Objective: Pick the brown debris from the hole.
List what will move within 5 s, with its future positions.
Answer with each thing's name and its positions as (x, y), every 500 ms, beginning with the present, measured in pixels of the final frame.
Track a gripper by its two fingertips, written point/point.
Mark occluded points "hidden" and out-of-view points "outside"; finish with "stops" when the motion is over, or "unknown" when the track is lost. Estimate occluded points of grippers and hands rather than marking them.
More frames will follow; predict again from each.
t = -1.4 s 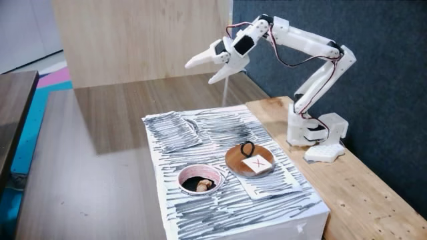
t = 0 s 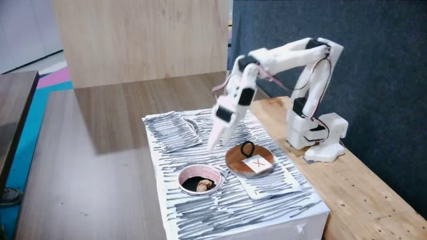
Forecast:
brown debris lump: (204, 186) (204, 186) (204, 186) (204, 186) (204, 186) (204, 186) (204, 186) (204, 186) (204, 186) (205, 184) (205, 175)
gripper: (220, 147)/(206, 139) (216, 150)/(200, 144) (222, 167)/(205, 165) (212, 164)/(195, 160) (196, 180)/(185, 169) (195, 175)/(187, 164) (208, 179)/(202, 169) (207, 192)/(201, 181) (212, 197)/(206, 187) (210, 203)/(207, 197) (210, 202)/(210, 201)

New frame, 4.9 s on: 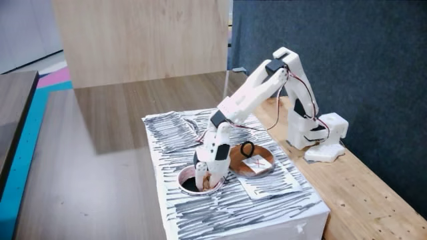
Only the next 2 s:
brown debris lump: (206, 183) (204, 146) (203, 110) (202, 88) (204, 126)
gripper: (210, 202)/(210, 201) (191, 167)/(190, 167) (185, 95)/(185, 95) (191, 86)/(191, 85) (191, 84)/(192, 73)

